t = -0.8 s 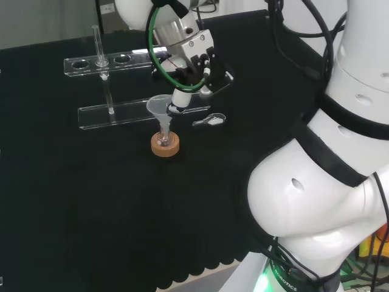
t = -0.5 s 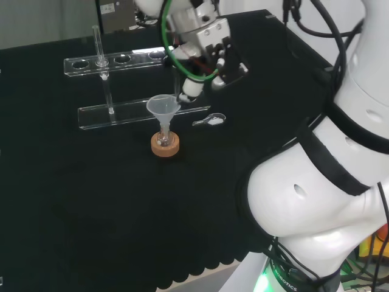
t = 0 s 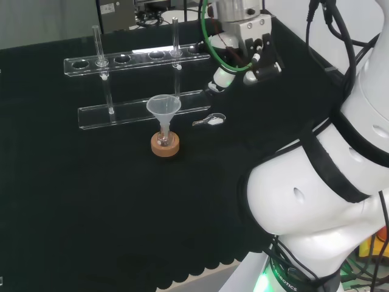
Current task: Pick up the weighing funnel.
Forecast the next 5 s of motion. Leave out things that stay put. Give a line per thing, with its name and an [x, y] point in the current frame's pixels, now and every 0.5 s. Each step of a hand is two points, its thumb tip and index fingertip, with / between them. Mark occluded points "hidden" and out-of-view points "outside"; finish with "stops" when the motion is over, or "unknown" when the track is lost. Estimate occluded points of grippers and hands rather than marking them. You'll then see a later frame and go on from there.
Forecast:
robot hand: [210, 91]/[198, 49] [214, 97]/[204, 58] [217, 102]/[209, 67] [221, 108]/[215, 76] [220, 114]/[214, 82] [218, 118]/[212, 89] [216, 123]/[210, 98] [215, 126]/[210, 103] [214, 129]/[210, 107] [213, 130]/[210, 109] [213, 130]/[211, 110]

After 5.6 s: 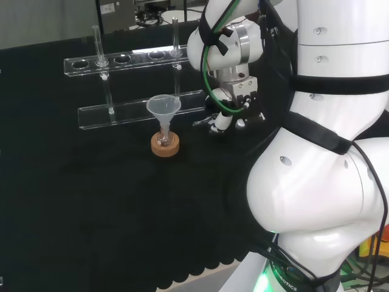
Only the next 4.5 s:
glass weighing funnel with white powder: [210, 120] [211, 120] [211, 121] [213, 119] [215, 116] [215, 114] [215, 112] [215, 109] [215, 107] [216, 102]
robot hand: [213, 131]/[211, 112] [214, 131]/[213, 113] [214, 132]/[213, 113] [216, 128]/[215, 111] [217, 125]/[216, 109] [218, 122]/[217, 106] [219, 119]/[217, 104] [219, 117]/[217, 101] [219, 114]/[217, 99] [220, 109]/[218, 94]

